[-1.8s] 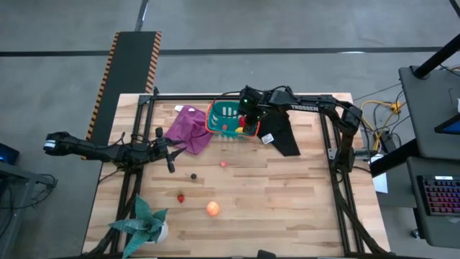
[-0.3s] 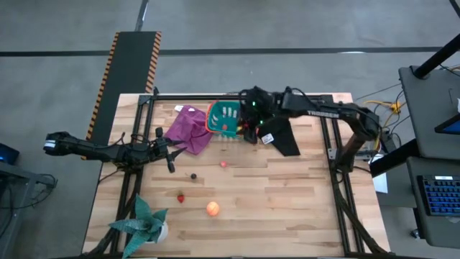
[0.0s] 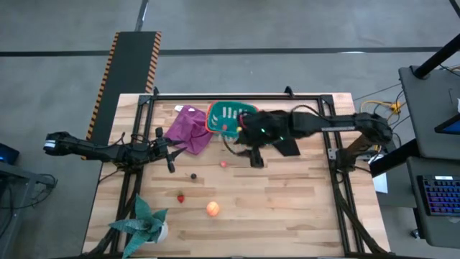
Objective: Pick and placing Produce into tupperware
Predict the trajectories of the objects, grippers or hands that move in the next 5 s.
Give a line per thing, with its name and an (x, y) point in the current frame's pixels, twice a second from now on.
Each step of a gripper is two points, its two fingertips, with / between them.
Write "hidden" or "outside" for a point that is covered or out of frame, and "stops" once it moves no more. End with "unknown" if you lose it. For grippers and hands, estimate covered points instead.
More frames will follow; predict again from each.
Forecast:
robot's left gripper: (185, 143)/(187, 147) (185, 142)/(187, 147) (185, 142)/(187, 147) (185, 142)/(187, 147) (185, 142)/(187, 146) (185, 141)/(187, 146) (185, 141)/(187, 146) (186, 140)/(188, 146) (187, 134)/(189, 149) (208, 148)/(208, 162) (221, 154)/(220, 167)
robot's right gripper: (236, 152)/(235, 143) (243, 176)/(240, 167) (241, 173)/(240, 164) (268, 158)/(268, 152) (281, 151)/(281, 146) (282, 152)/(282, 152) stops

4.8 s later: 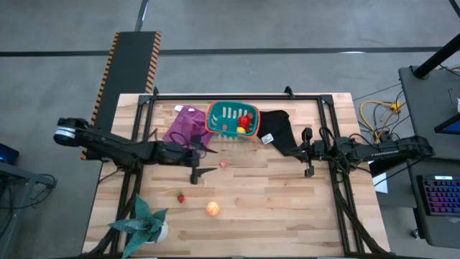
robot's left gripper: (218, 152)/(217, 166) (223, 157)/(222, 170) (224, 158)/(223, 171) (223, 155)/(223, 167) (224, 155)/(225, 167) (225, 157)/(226, 168) (226, 157)/(227, 169) (226, 157)/(227, 169) (226, 160)/(226, 166) (227, 161)/(227, 163) (229, 160)/(229, 162)

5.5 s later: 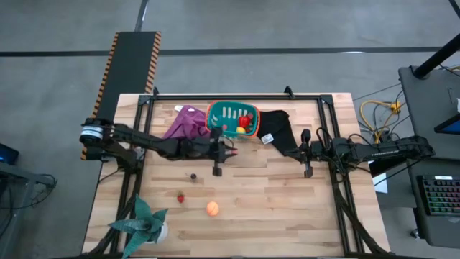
small pink berry: (234, 152) (236, 127) (229, 114) (229, 114) (228, 113) hidden hidden (223, 117) stops
robot's left gripper: (237, 148)/(237, 150) (238, 123)/(238, 125) (229, 108)/(230, 109) (230, 112)/(231, 114) (229, 110)/(230, 111) (228, 108)/(230, 110) (229, 108)/(233, 113) (236, 124)/(238, 132) (214, 158)/(213, 167) (199, 168)/(199, 176) (195, 172)/(194, 179)

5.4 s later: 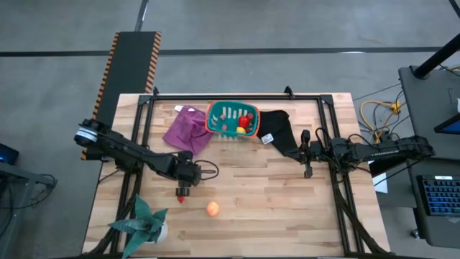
dark blackberry: hidden hidden hidden hidden hidden hidden hidden (236, 161) (232, 142) (224, 131) (218, 119)
robot's left gripper: (194, 171)/(194, 179) (197, 170)/(196, 178) (197, 170)/(196, 178) (197, 171)/(196, 178) (196, 172)/(196, 176) (205, 174)/(204, 177) (229, 172)/(229, 176) (240, 155)/(240, 159) (230, 136)/(231, 140) (219, 124)/(220, 128) (210, 107)/(212, 110)

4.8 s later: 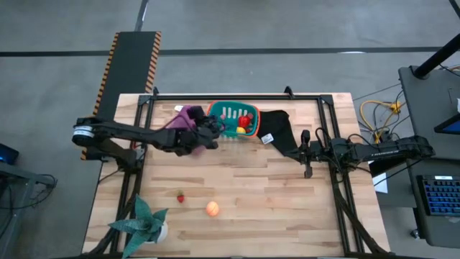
dark blackberry: (218, 124) (218, 110) (222, 100) (234, 105) hidden hidden hidden hidden hidden (227, 119) (227, 119)
robot's left gripper: (213, 114)/(215, 117) (209, 101)/(211, 104) (221, 88)/(223, 92) (231, 99)/(232, 103) (232, 109)/(232, 113) (229, 113)/(230, 116) (229, 112)/(229, 115) (228, 111)/(229, 116) (233, 110)/(233, 115) (229, 125)/(229, 132) (204, 147)/(203, 154)

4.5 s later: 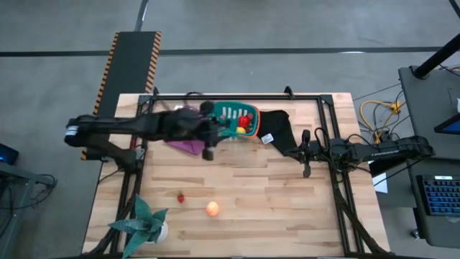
robot's left gripper: (229, 125)/(229, 132) (204, 147)/(203, 154) (209, 162)/(207, 169) (217, 163)/(212, 178) (214, 186)/(206, 202) (216, 197)/(209, 213) (218, 200)/(210, 216) stops

